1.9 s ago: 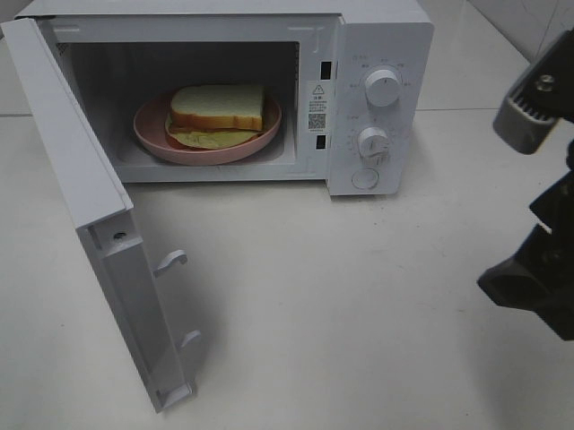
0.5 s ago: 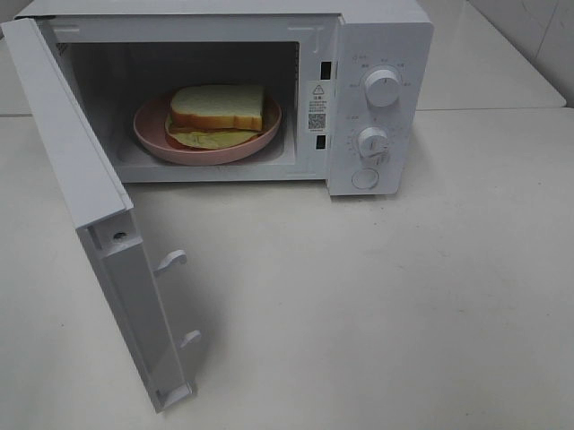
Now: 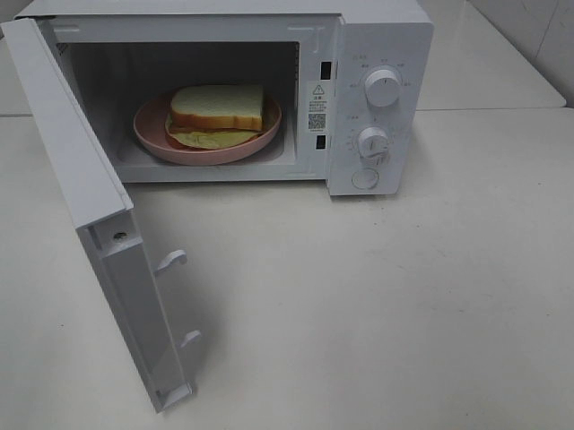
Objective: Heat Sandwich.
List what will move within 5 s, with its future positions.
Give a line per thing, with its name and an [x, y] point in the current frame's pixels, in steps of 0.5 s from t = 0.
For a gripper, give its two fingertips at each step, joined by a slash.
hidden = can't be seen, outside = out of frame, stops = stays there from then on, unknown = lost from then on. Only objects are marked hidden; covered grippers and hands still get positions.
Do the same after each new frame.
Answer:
white microwave door: [93, 204] [93, 204] [93, 204] [93, 204] [93, 204] [93, 204] [93, 204] [93, 204] [93, 204] [93, 204] [114, 193]

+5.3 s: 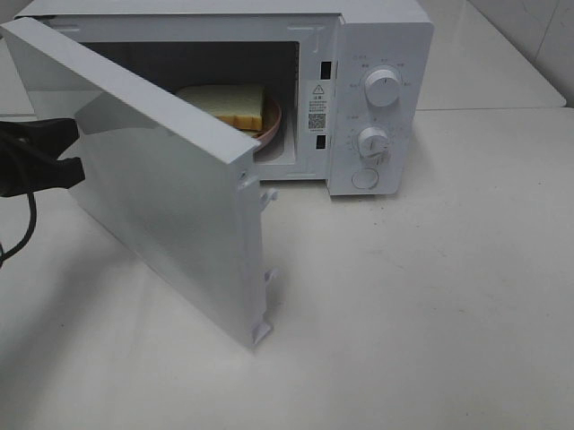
white microwave door: [145, 177] [183, 140] [186, 124] [187, 114] [187, 110] stops
left gripper: [72, 125]/[76, 132] [122, 92]/[128, 99] [182, 81]/[188, 87] [243, 81]/[249, 87] [280, 84]/[286, 89] [288, 83]/[294, 88] [269, 85]/[275, 90] [237, 105]/[244, 110] [197, 140]/[237, 148] [158, 183]/[200, 200] [103, 220]/[130, 241]

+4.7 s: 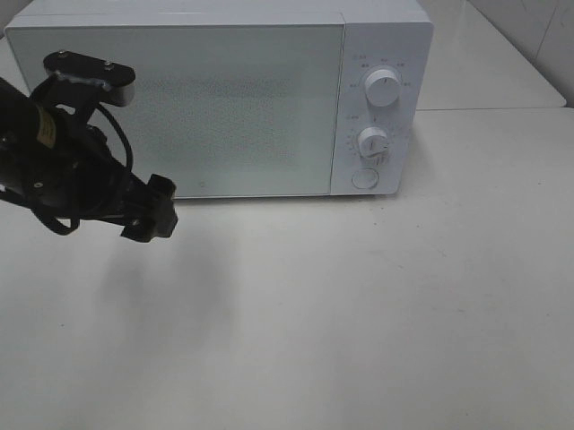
left gripper: [143, 202]/[173, 223] [76, 233]/[101, 254] outside outside outside outside outside outside outside outside outside

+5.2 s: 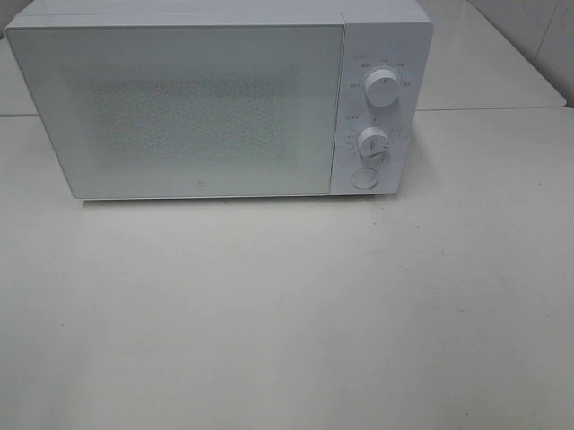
right gripper: outside outside outside outside outside [490, 109]/[540, 106] [433, 137]/[489, 137] [395, 155]/[454, 155] [361, 149]/[420, 149] [347, 145]/[406, 145] [344, 144]/[403, 144]

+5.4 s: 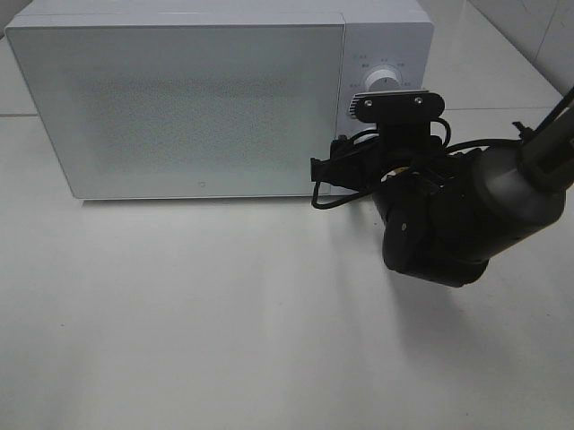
right gripper: [342, 142]/[400, 142] [358, 142]/[387, 142] [360, 140]/[385, 145] [364, 134]/[382, 151] [372, 130]/[374, 155] [376, 130]/[370, 155] [376, 130]/[370, 155] [366, 117]/[357, 176] [361, 113]/[354, 188] [353, 135]/[365, 207] [316, 160]/[351, 204]

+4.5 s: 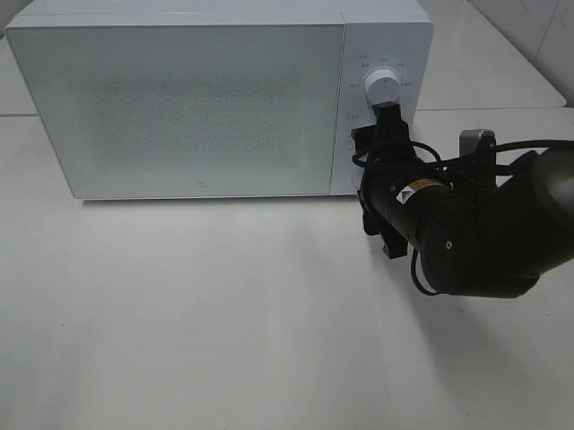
right gripper: [356, 133]/[366, 208] [317, 153]/[352, 199] [307, 262]/[339, 271] [359, 318]/[399, 328] [471, 338]/[508, 347] [538, 350]/[572, 358] outside outside outside outside outside

